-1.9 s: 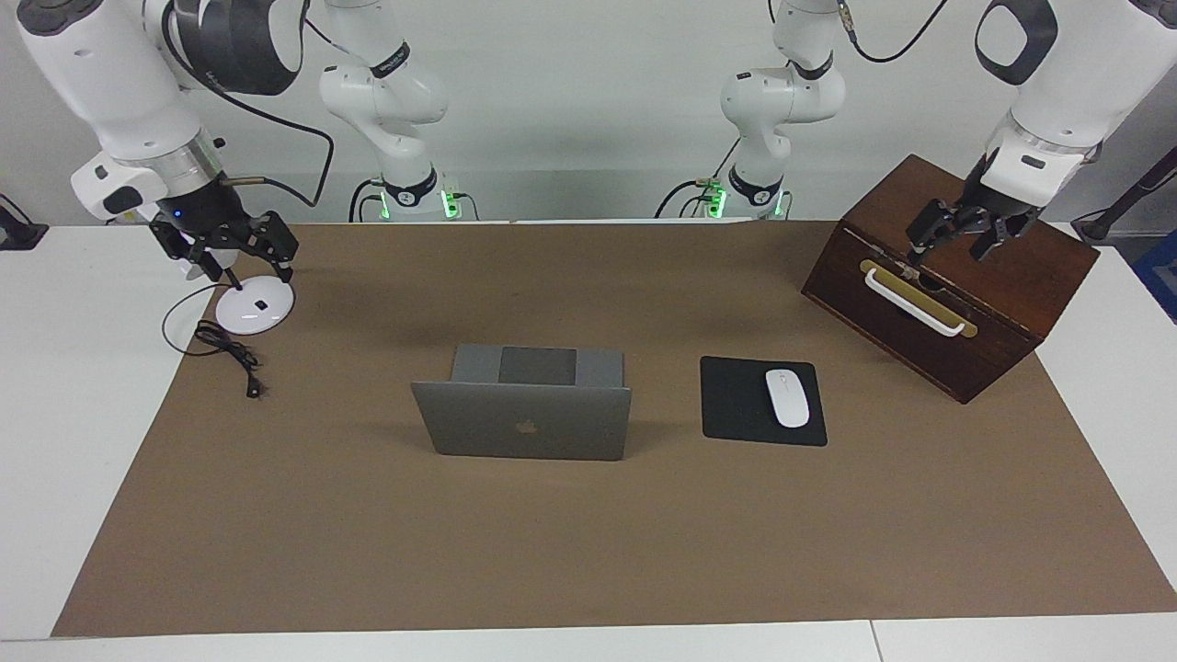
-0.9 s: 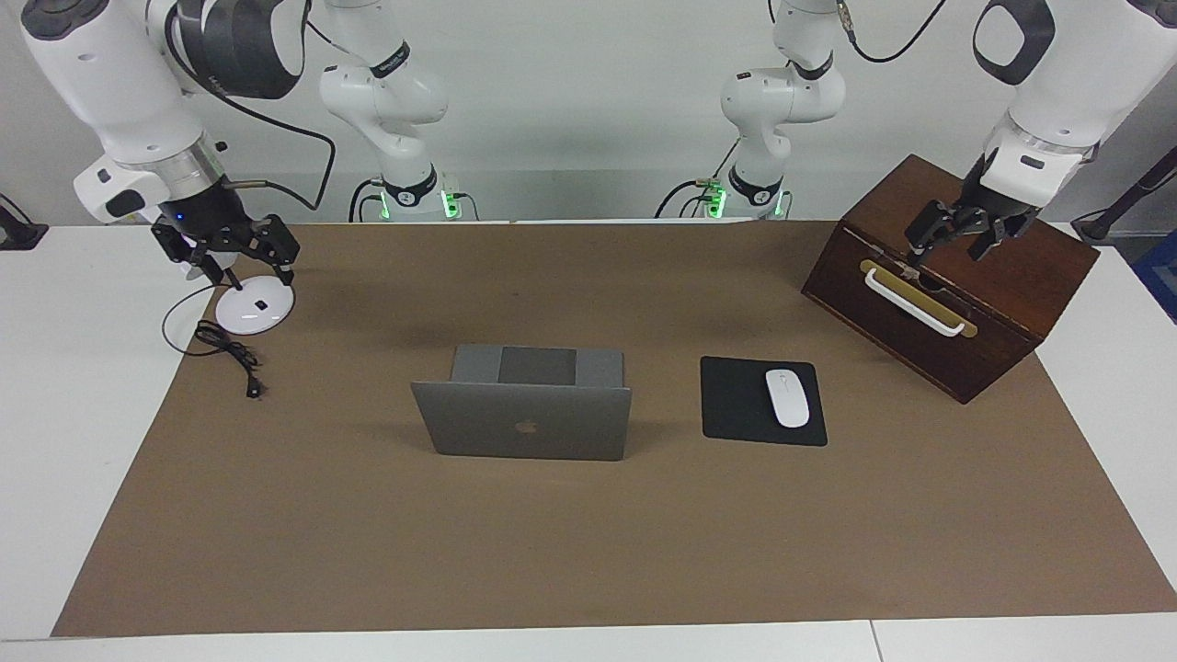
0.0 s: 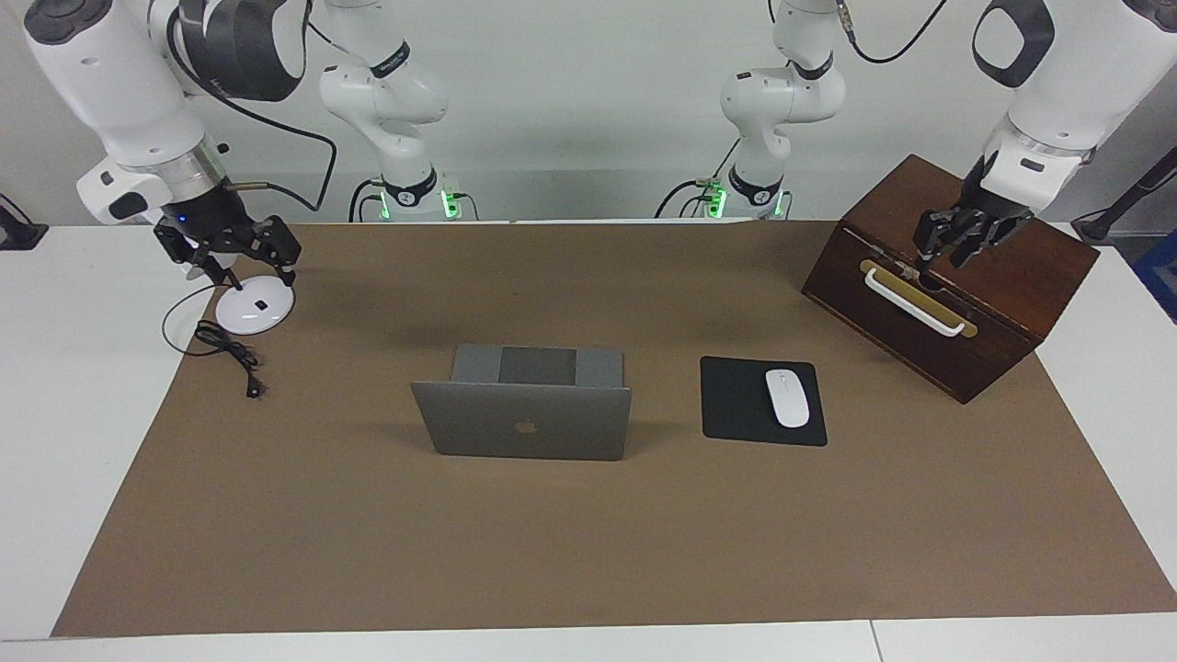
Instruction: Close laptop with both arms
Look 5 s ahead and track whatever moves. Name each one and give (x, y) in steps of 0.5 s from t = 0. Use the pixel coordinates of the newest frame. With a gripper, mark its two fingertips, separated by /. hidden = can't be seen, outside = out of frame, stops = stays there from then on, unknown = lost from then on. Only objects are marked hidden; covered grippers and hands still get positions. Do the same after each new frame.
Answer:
robot's left gripper: (922, 266)/(958, 261) (942, 268)/(942, 268) (923, 277)/(923, 277) (831, 311)/(831, 311) (756, 309)/(757, 309) (701, 308)/(702, 308) (653, 327)/(653, 327) (629, 334)/(630, 334) (620, 349)/(620, 349) (615, 360)/(616, 360) (612, 361)/(613, 361)
robot's right gripper: (224, 281)/(289, 282) (226, 283)/(291, 284) (227, 298)/(274, 299) (249, 344)/(250, 344) (298, 399)/(298, 399) (422, 451)/(422, 451) (530, 422)/(530, 422) (523, 425)/(524, 425) (521, 427)/(521, 427) stops

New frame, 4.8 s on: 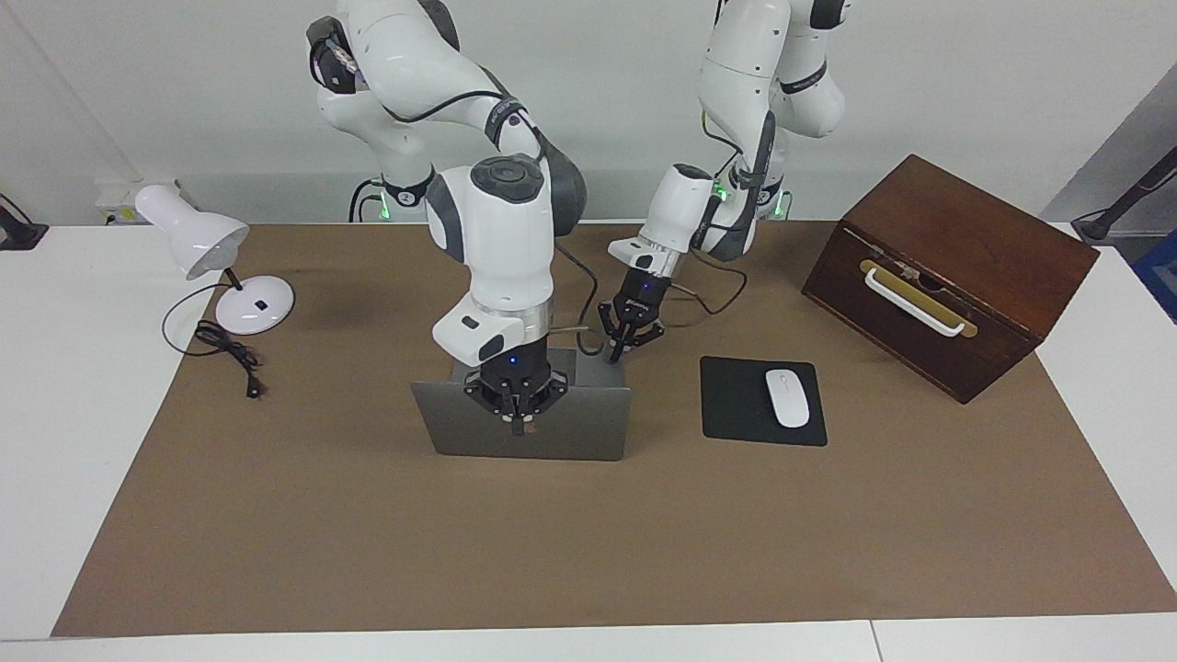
robot's right gripper: (517, 431)/(517, 431) (514, 431)/(515, 431) (523, 405)/(523, 405) (520, 383)/(520, 383) (526, 389)/(526, 389) (528, 395)/(529, 395) (532, 395)/(532, 395) (533, 396)/(533, 396) (532, 396)/(532, 396) (505, 389)/(505, 389) (427, 370)/(428, 370)

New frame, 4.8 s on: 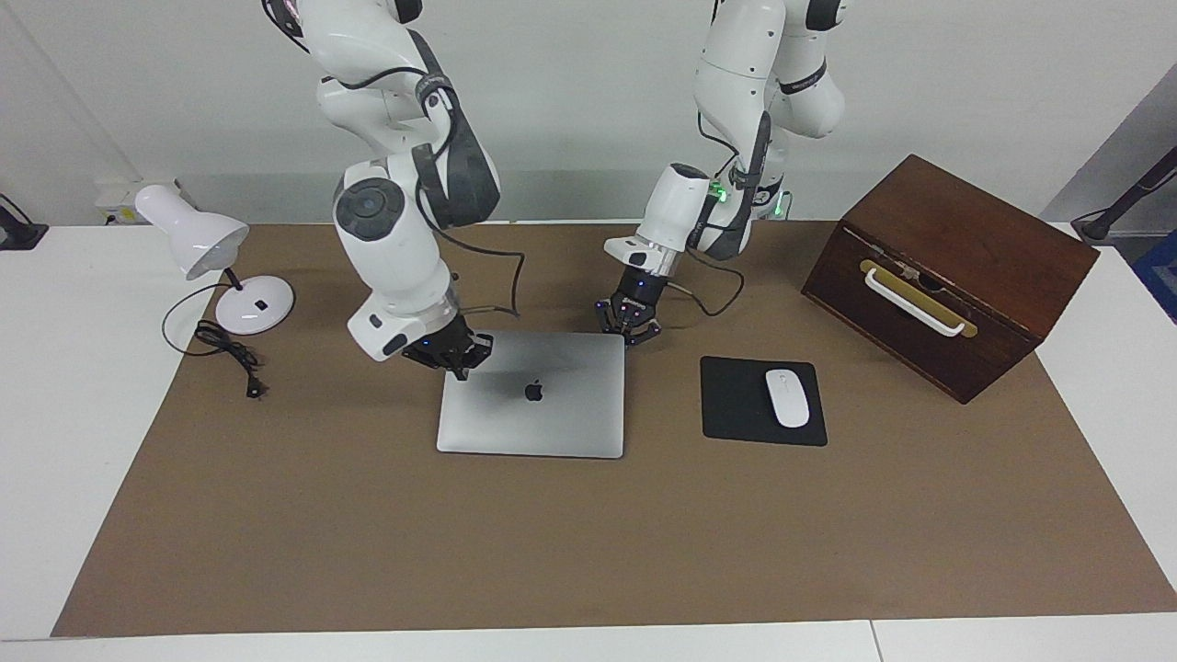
robot's left gripper: (611, 360)/(611, 360) (611, 361)/(611, 361) (620, 356)/(621, 356) (640, 325)/(641, 325) (686, 285)/(686, 285) (754, 280)/(759, 280) (821, 267)/(870, 263) (907, 270)/(965, 262) (934, 289)/(992, 280) (917, 298)/(975, 290) (924, 276)/(983, 268)
robot's right gripper: (462, 376)/(463, 376) (315, 343)/(315, 343) (267, 312)/(281, 311) (217, 302)/(282, 301) (203, 300)/(269, 301) (214, 298)/(279, 300) (230, 299)/(296, 299) stops

